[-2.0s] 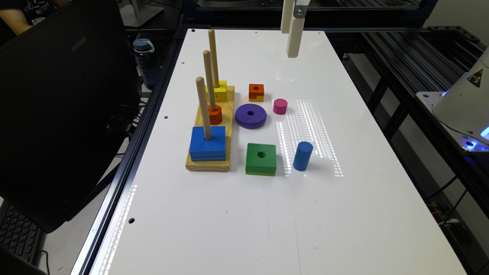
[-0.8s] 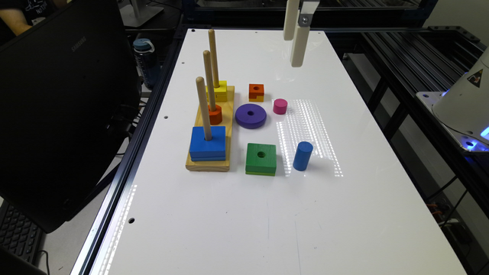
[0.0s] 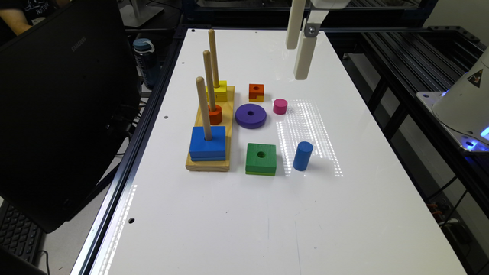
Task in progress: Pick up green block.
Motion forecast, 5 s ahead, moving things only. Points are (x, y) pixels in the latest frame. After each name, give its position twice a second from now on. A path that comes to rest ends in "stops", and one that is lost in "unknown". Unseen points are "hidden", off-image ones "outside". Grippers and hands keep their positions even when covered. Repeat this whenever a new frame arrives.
gripper: (295, 57) (295, 58) (294, 66) (287, 85) (284, 103) (283, 113) (277, 130) (274, 129) (269, 131) (265, 138) (254, 146)

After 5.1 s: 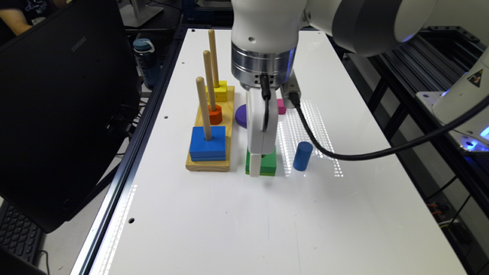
green square block with hole: (261, 159) (261, 159) (261, 159) (262, 160) (262, 160) (262, 160) (262, 160) (262, 158) (262, 147) (263, 136) (265, 126)
gripper: (254, 149) (253, 153) (254, 158) (254, 158) (254, 158) (254, 158) (254, 158) (253, 158) (252, 152) (255, 138) (256, 123)

